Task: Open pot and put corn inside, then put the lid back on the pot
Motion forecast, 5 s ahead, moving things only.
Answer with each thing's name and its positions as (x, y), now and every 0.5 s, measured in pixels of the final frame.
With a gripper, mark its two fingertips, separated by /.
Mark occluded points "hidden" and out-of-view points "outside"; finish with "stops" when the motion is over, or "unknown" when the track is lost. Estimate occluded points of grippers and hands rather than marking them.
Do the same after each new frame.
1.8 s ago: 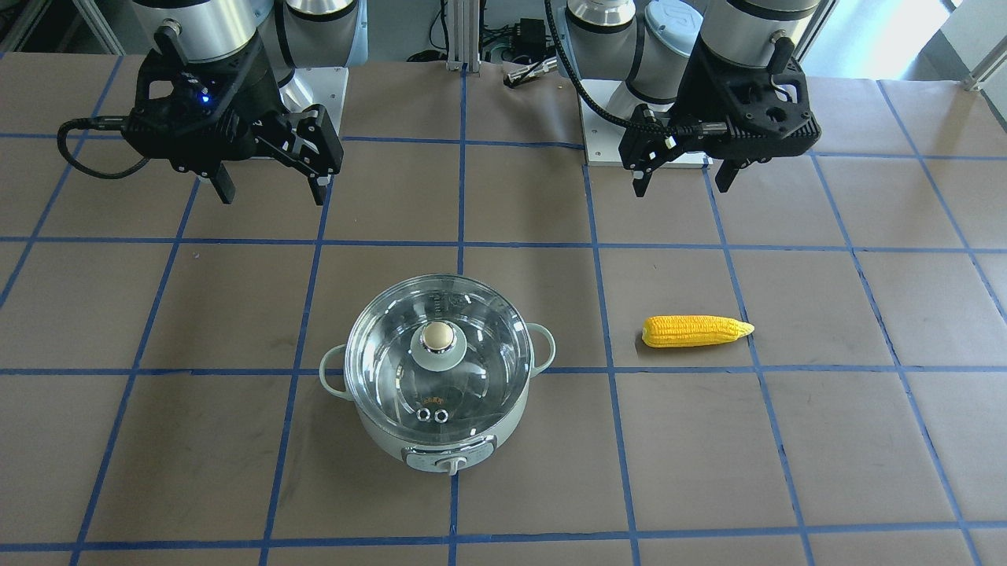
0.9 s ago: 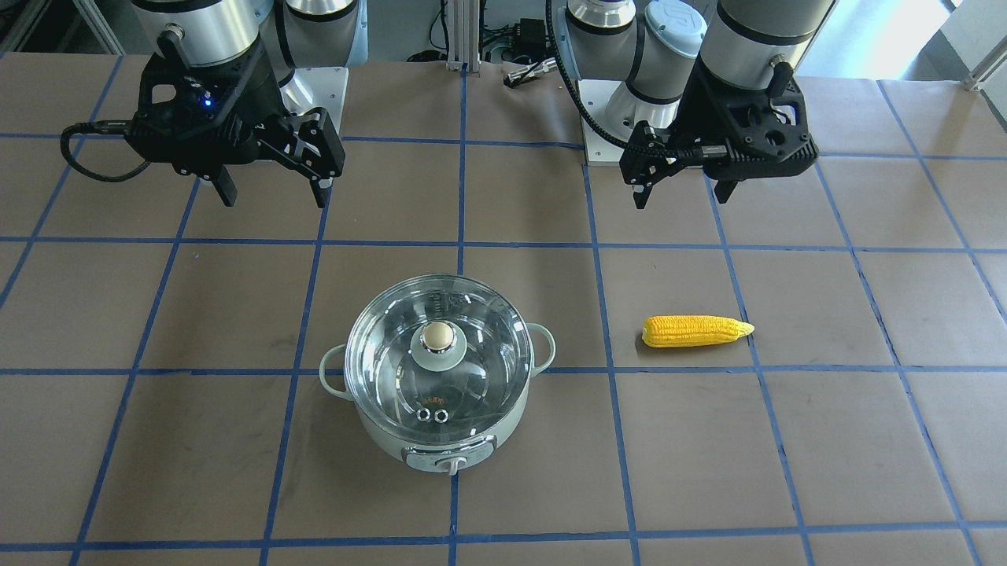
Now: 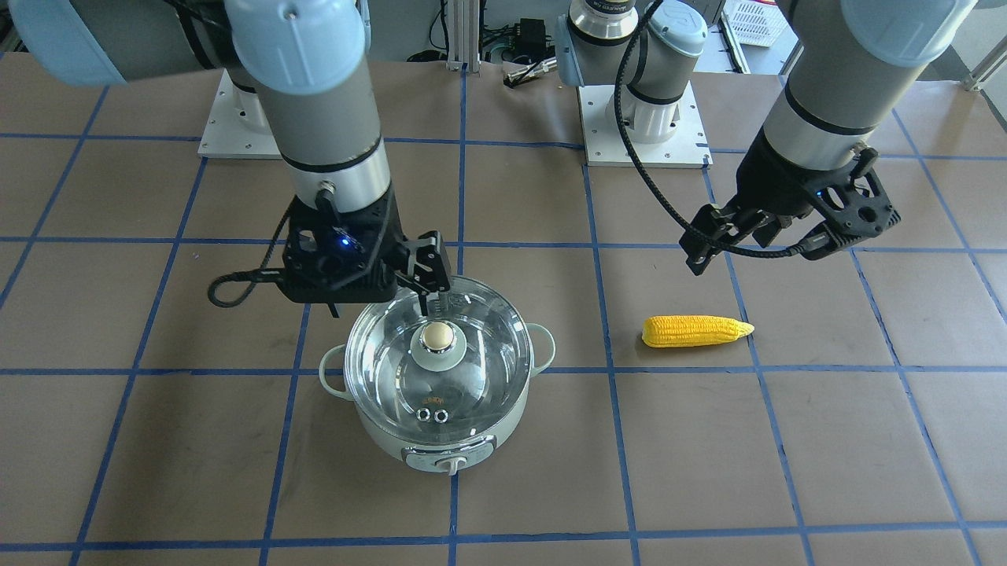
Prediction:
glass pot lid: (437, 355) (437, 355) (437, 355) (437, 355) (437, 355) (428, 352) (413, 346) (308, 279) (271, 251) (264, 241) (263, 239)
yellow corn cob: (695, 330) (695, 330) (695, 330) (695, 330) (695, 330) (695, 330) (695, 330) (695, 330) (694, 329) (691, 327) (666, 307)
robot's left gripper: (754, 242)/(693, 266) (746, 253)/(706, 289) (722, 275)/(694, 317) (707, 294)/(696, 344) (714, 295)/(715, 349) (706, 305)/(716, 358) (694, 301)/(704, 353) (688, 301)/(697, 352) (687, 305)/(695, 354) (682, 319)/(684, 343) (686, 298)/(689, 323)
robot's right gripper: (418, 308)/(336, 308) (463, 348)/(387, 349) (463, 350)/(393, 350) (472, 350)/(407, 349) (464, 352)/(418, 352) (460, 353)/(423, 353) (439, 338)/(398, 337) (318, 268)/(272, 267) (283, 229)/(237, 230) stops

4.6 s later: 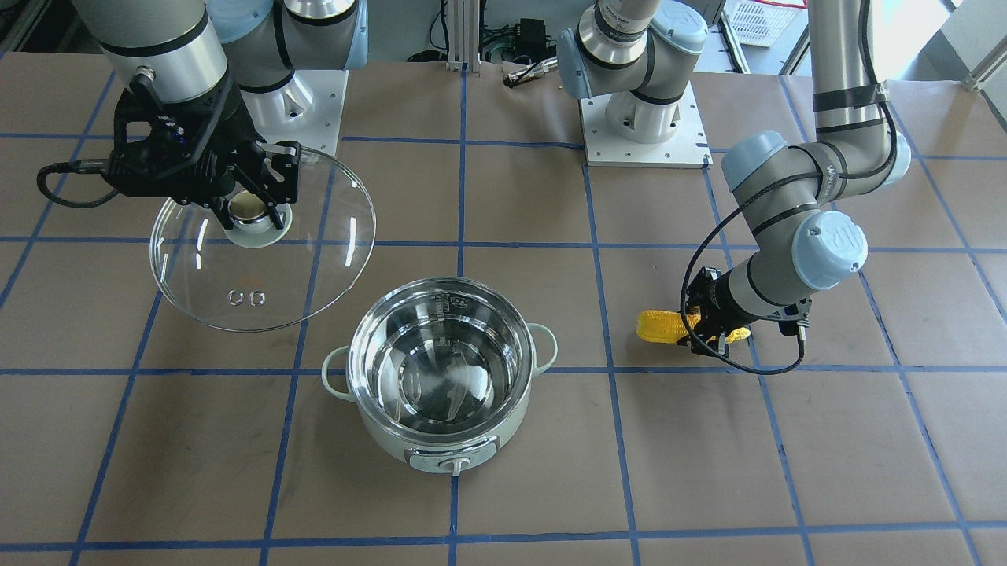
yellow corn cob: (691, 327) (658, 301) (625, 275) (571, 282) (506, 312) (485, 332) (465, 352) (457, 358) (453, 360) (448, 361) (444, 363)
robot's left gripper: (681, 318)/(683, 342) (688, 288)/(690, 313) (635, 265)/(637, 287) (549, 261)/(553, 285) (492, 307)/(495, 331) (470, 339)/(472, 362) (453, 349)/(455, 372) (446, 350)/(448, 373) (442, 350)/(443, 374) (450, 336)/(451, 381) (452, 318)/(453, 382)

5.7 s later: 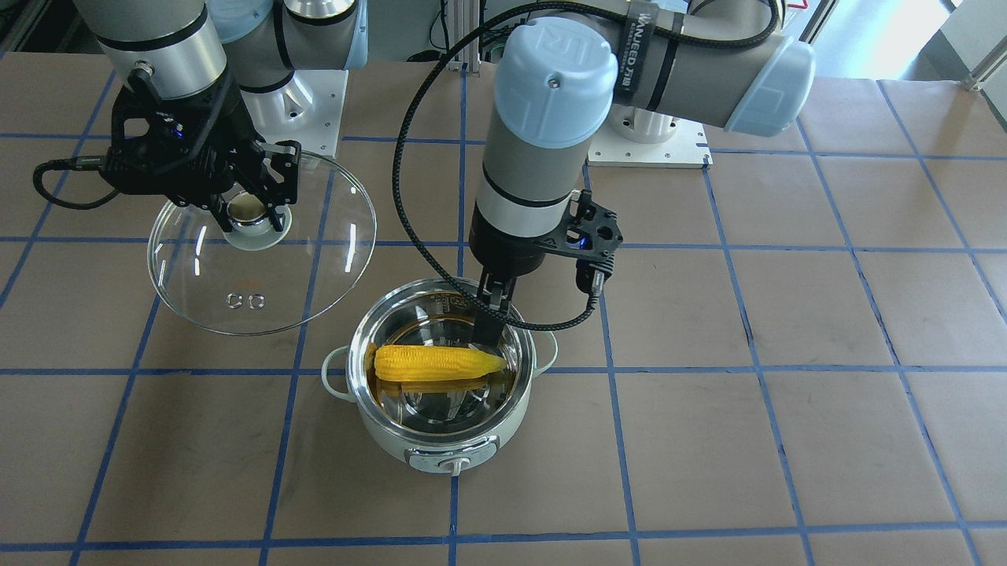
glass pot lid: (261, 242) (324, 293) (376, 331) (400, 341) (425, 350) (441, 355) stops
robot's left gripper: (497, 277)/(484, 341) (595, 251)/(574, 308) (688, 206)/(645, 250) (732, 204)/(673, 233) (743, 213)/(674, 230) (750, 223)/(675, 231) stops
robot's right gripper: (280, 228)/(234, 228) (309, 251)/(262, 252) (417, 331)/(374, 333) (454, 350)/(416, 351) (459, 351)/(421, 352) stops

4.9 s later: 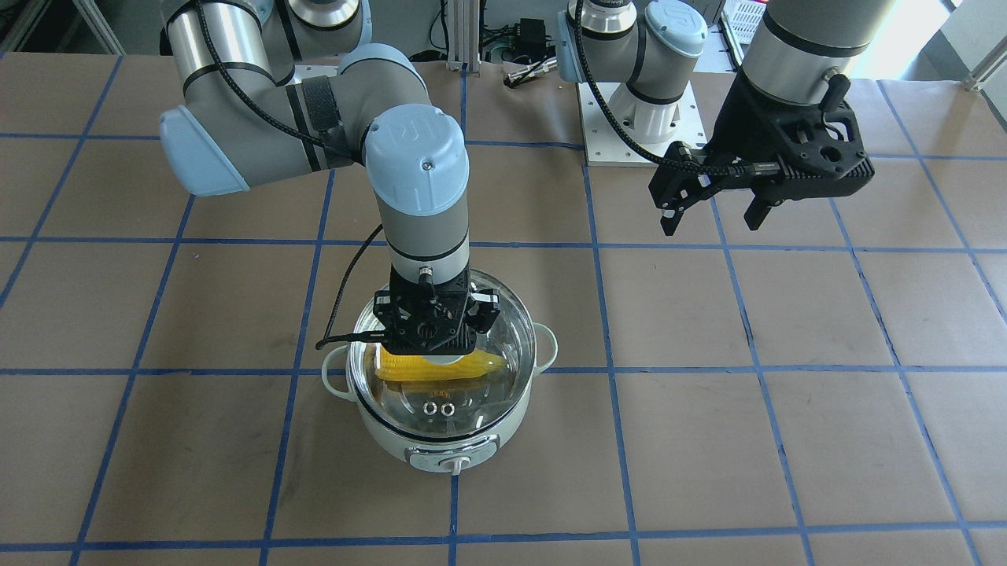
robot's right gripper: (462, 346)/(425, 346) (464, 353)/(427, 353) (464, 353)/(427, 353) (464, 353)/(427, 354) (464, 354)/(427, 354) (463, 353)/(425, 354) (460, 354)/(422, 353) (461, 354)/(422, 354) (472, 351)/(411, 351) (433, 318)/(358, 313) (341, 256)/(261, 246)

